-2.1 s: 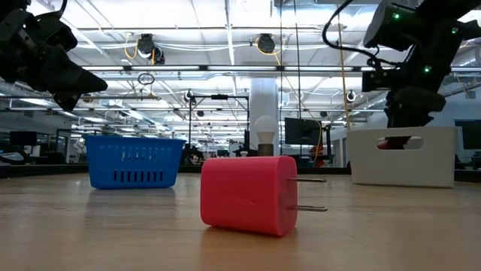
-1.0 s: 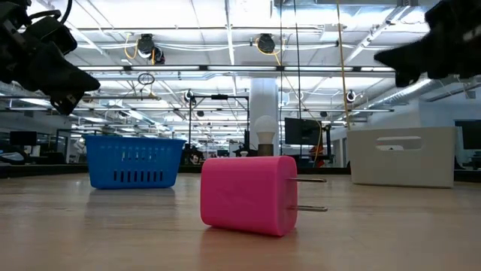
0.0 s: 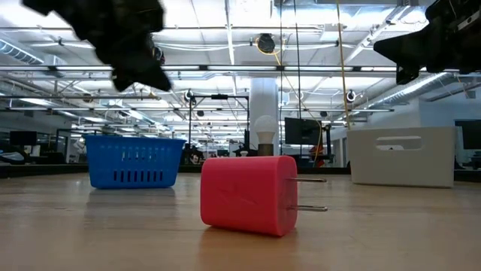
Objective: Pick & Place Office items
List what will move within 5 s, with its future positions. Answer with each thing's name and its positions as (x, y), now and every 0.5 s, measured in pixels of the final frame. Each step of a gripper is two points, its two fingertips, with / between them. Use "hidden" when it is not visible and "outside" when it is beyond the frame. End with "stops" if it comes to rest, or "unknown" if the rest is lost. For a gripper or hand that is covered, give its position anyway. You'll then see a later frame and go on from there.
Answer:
small blue box: hidden hidden hidden hidden hidden (231, 10) (138, 12) (110, 37) (108, 47) (124, 70) (142, 105)
robot's left gripper: (172, 87)/(172, 87) (257, 131)/(264, 124) (247, 176)/(265, 179) (248, 176)/(253, 184) (257, 176)/(256, 176) outside (136, 22)/(134, 18) (115, 50)/(113, 46) (111, 50)/(108, 46) (121, 62)/(119, 59) (146, 111)/(145, 110)
robot's right gripper: (372, 69)/(372, 69) (373, 85)/(373, 85) (373, 86)/(373, 86) (373, 86)/(373, 86) (373, 87)/(373, 87) (374, 95)/(374, 95) (373, 92)/(373, 92) (373, 88)/(373, 88) stops

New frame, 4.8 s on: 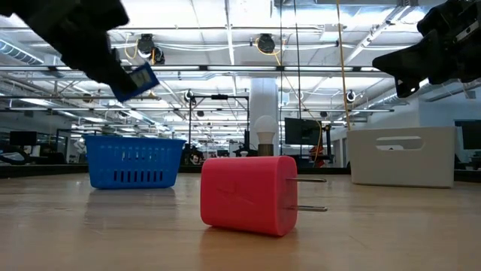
small blue box: (134, 83) (141, 134) hidden hidden hidden hidden hidden hidden hidden hidden hidden
robot's left gripper: (139, 88)/(138, 87) (149, 143)/(149, 144) (147, 154)/(146, 156) (158, 79)/(159, 75) (110, 4)/(110, 3) (113, 55)/(113, 55) (107, 51)/(107, 51) (106, 63)/(106, 63) stops
robot's right gripper: (372, 86)/(372, 86) (373, 89)/(372, 89) (373, 89)/(373, 89) (376, 86)/(375, 87) (376, 91)/(375, 91) (374, 93)/(373, 93) (374, 107)/(373, 107) (374, 108)/(373, 109) (374, 110)/(374, 110) (359, 73)/(355, 76) (314, 35)/(287, 52)

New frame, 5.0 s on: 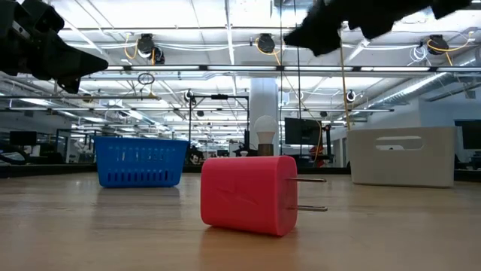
pink plug adapter: (250, 196) (250, 196) (250, 196) (251, 196) (253, 196) (248, 192) (259, 192) (264, 187) (238, 134) (255, 73) (272, 12)
robot's left gripper: (107, 64)/(107, 64) (107, 64)/(106, 63) (108, 68)/(107, 67) (109, 82)/(108, 81) (110, 82)/(109, 81) (110, 82)/(109, 81) (110, 82)/(109, 81) (110, 82)/(109, 81) (109, 82)/(108, 82) (105, 72)/(104, 71) (104, 74)/(103, 73)
robot's right gripper: (314, 35)/(287, 52) (330, 44)/(249, 71) (274, 99)/(202, 112) (267, 137)/(196, 147) (283, 161)/(207, 163) (288, 197)/(207, 192) (265, 184)/(204, 181) (256, 184)/(210, 183) (223, 124)/(189, 129) (223, 15)/(197, 29) outside

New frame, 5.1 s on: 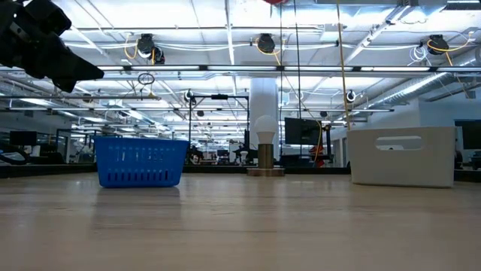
pink plug adapter: (275, 0) hidden (383, 28) (395, 38) (395, 62) (391, 72) (390, 70) (385, 67) (367, 45) (372, 53) (390, 84)
robot's right gripper: outside outside (357, 8)/(355, 13) (376, 33)/(376, 37) (383, 53)/(376, 57) (379, 53)/(372, 57) (376, 76)/(368, 79) (371, 67)/(365, 71) (358, 22)/(354, 28) (341, 41)/(338, 46) (374, 95)/(373, 97)

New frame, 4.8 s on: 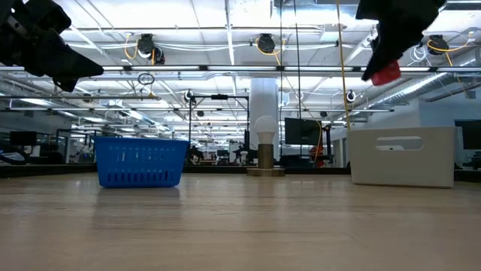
pink plug adapter: (386, 72) (396, 102) (406, 132) (410, 148) (411, 153) hidden hidden hidden hidden hidden hidden
robot's left gripper: (103, 71)/(102, 70) (103, 71)/(102, 69) (103, 71)/(102, 69) (103, 71)/(102, 69) (103, 71)/(102, 69) (103, 71)/(102, 69) (108, 59)/(107, 58) (105, 25)/(104, 24) (99, 7)/(98, 6) (93, 12)/(92, 12) (107, 35)/(107, 35)
robot's right gripper: (361, 74)/(359, 77) (384, 111)/(385, 111) (387, 142)/(388, 141) (386, 151)/(387, 150) (387, 152)/(387, 151) (348, 116)/(349, 121) (314, 54)/(312, 63) outside outside (393, 9)/(393, 9) (378, 39)/(378, 39)

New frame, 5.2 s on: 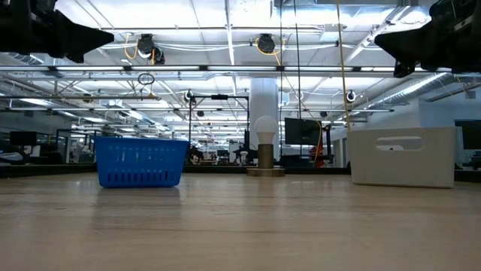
robot's left gripper: (112, 37)/(112, 37) (111, 34)/(111, 34) (114, 59)/(114, 59) (116, 61)/(116, 61) (119, 64)/(119, 64) stops
robot's right gripper: (374, 41)/(374, 41) (368, 57)/(368, 57) (365, 73)/(365, 73) (365, 86)/(365, 86) stops

